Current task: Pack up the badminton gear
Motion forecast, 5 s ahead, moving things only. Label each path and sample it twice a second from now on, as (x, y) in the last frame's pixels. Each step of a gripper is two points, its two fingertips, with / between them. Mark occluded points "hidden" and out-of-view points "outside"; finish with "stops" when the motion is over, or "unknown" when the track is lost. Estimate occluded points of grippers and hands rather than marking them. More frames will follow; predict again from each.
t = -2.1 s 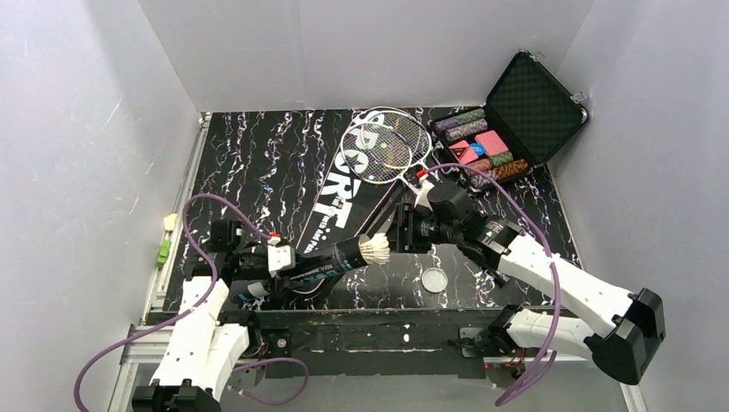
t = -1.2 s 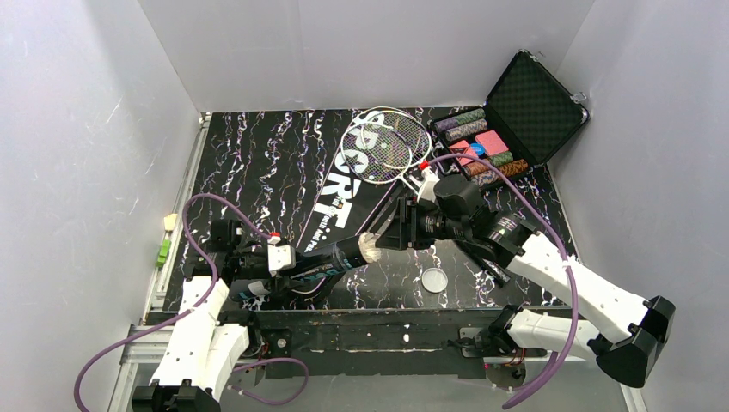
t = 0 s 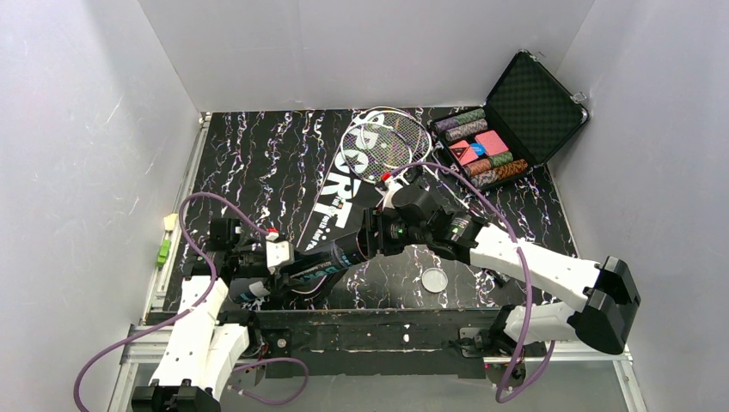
white feather shuttlecock: hidden (363, 244) (363, 249) (363, 250) (363, 250) (364, 252) (365, 254) (366, 256) (366, 261) (364, 265) hidden
round translucent tube lid: (434, 279) (434, 279) (434, 279) (434, 281) (433, 282) (422, 276) (407, 267) (391, 257) (378, 257) (371, 262) (369, 263)
right gripper: (354, 242)/(357, 249) (373, 242)/(377, 247) (412, 275)/(428, 282) (417, 293)/(434, 295) (414, 296)/(428, 296) (406, 287)/(416, 288) (397, 276)/(404, 279) (389, 265)/(391, 269) (378, 263)/(379, 268) (372, 265)/(373, 271) (370, 266)/(371, 271)

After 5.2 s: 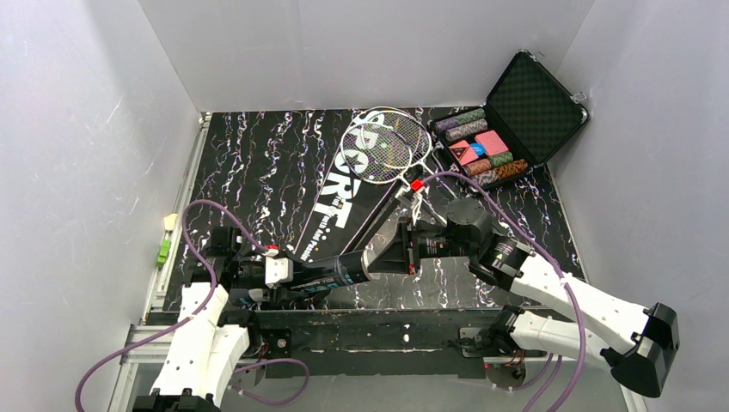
round translucent tube lid: (368, 263) (367, 263) (368, 265) (370, 268) (369, 269) (366, 263) (364, 256) (365, 251) stops
right gripper: (369, 266)/(370, 271) (368, 267)/(369, 272) (366, 267)/(367, 272) (366, 266)/(367, 271) (363, 262)/(364, 268) (359, 258)/(360, 263) (356, 250)/(358, 256) (362, 244)/(364, 249) (372, 240)/(374, 245) (378, 238)/(379, 243) (372, 243)/(373, 248)

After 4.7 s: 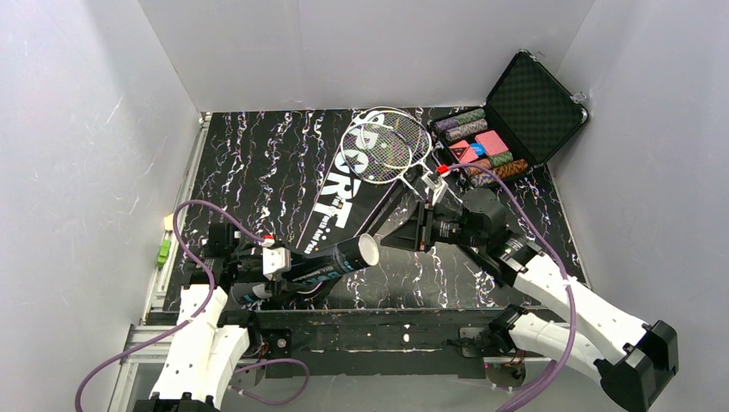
black shuttlecock tube: (303, 272) (301, 269) (300, 269) (292, 239) (264, 216) (252, 208) stops
round translucent tube lid: (369, 249) (367, 244) (364, 242) (348, 194) (302, 161) (282, 152) stops
left gripper: (310, 257)/(318, 281) (311, 252)/(319, 276) (311, 252)/(319, 275) (294, 222)/(309, 240) (266, 192)/(285, 203) (254, 182)/(274, 191) (254, 177)/(273, 185) (284, 205)/(299, 202) (324, 225)/(336, 216) (346, 226)/(356, 218) (357, 225)/(365, 217)
right gripper: (380, 239)/(382, 244) (367, 246)/(368, 250) (357, 235)/(358, 240) (391, 204)/(394, 210) (404, 218)/(409, 223) (409, 226)/(413, 232) (410, 220)/(416, 225) (420, 205)/(429, 211) (426, 199)/(437, 205) stops

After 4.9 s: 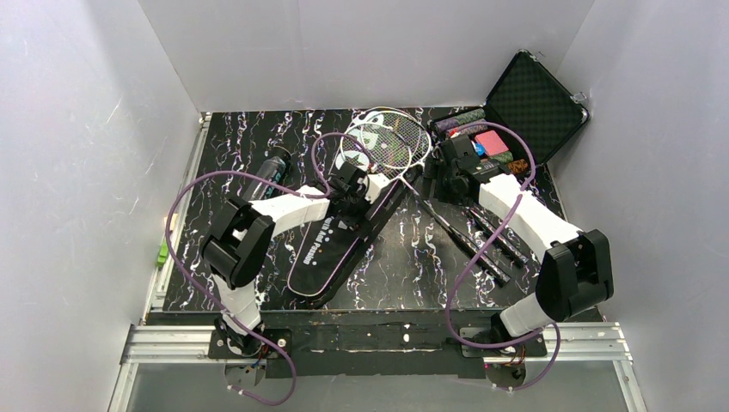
black SPORT racket bag: (349, 205) (347, 203) (338, 200) (329, 201) (326, 201) (326, 201) (326, 201) (326, 201) (325, 201) (324, 201) (318, 203)
white badminton racket: (419, 198) (419, 198) (416, 200) (406, 202) (400, 203) (403, 201) (408, 199) (412, 199) (412, 199) (412, 199) (416, 194)
white badminton racket: (439, 183) (439, 183) (435, 184) (429, 185) (426, 186) stops
left gripper: (357, 225)/(364, 217) (358, 224)/(366, 216) (342, 221)/(349, 215) (328, 222)/(335, 216) (323, 223)/(330, 217) (323, 223)/(330, 217) (323, 223)/(330, 217) (323, 223)/(330, 217) (322, 223)/(329, 217) (320, 223)/(327, 217) (314, 222)/(320, 217)
right gripper: (424, 195)/(434, 200) (422, 194)/(433, 199) (414, 191)/(424, 197) (401, 193)/(413, 199) (393, 197)/(405, 203) (397, 198)/(407, 202) (406, 195)/(414, 197) (411, 190)/(418, 190) (411, 182)/(418, 182) (411, 180)/(418, 180) (413, 174)/(419, 174)

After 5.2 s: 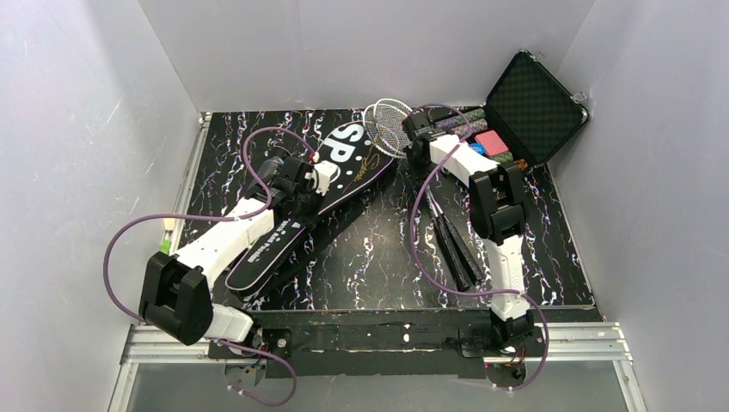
black SPORT racket bag: (316, 204) (313, 207) (311, 210) (311, 211) (311, 211) (311, 212) (310, 214) (309, 214) stops
left gripper: (310, 222)/(317, 216) (308, 228)/(316, 221) (319, 233)/(327, 226) (322, 235)/(330, 227) (322, 236)/(330, 228) (322, 235)/(329, 227) (320, 233)/(327, 226) (319, 231)/(326, 224) (318, 230)/(325, 223) (318, 229)/(325, 222) (312, 223)/(319, 217)
right gripper: (413, 171)/(420, 171) (409, 176)/(420, 179) (377, 197)/(392, 202) (369, 202)/(383, 209) (367, 204)/(382, 210) (366, 204)/(380, 211) (364, 201)/(377, 211) (354, 196)/(366, 207) (359, 205)/(371, 217) (355, 199)/(367, 212) (350, 189)/(359, 200)

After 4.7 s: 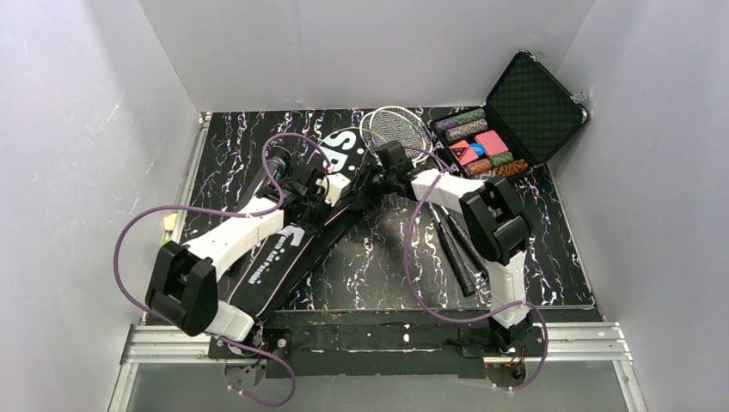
left gripper: (316, 226)/(322, 220) (309, 221)/(316, 214) (306, 216)/(313, 210) (304, 212)/(311, 206) (295, 210)/(302, 204) (288, 209)/(295, 203) (289, 209)/(296, 203) (296, 192)/(303, 186) (297, 190)/(304, 185) (293, 189)/(299, 184) (290, 188)/(297, 184)
right gripper: (352, 197)/(362, 208) (348, 182)/(357, 193) (344, 174)/(351, 183) (341, 168)/(348, 175) (351, 158)/(358, 166) (365, 152)/(371, 160) (395, 164)/(405, 175) (395, 174)/(406, 186) (353, 161)/(365, 170) (395, 150)/(410, 163) (418, 167)/(433, 177)

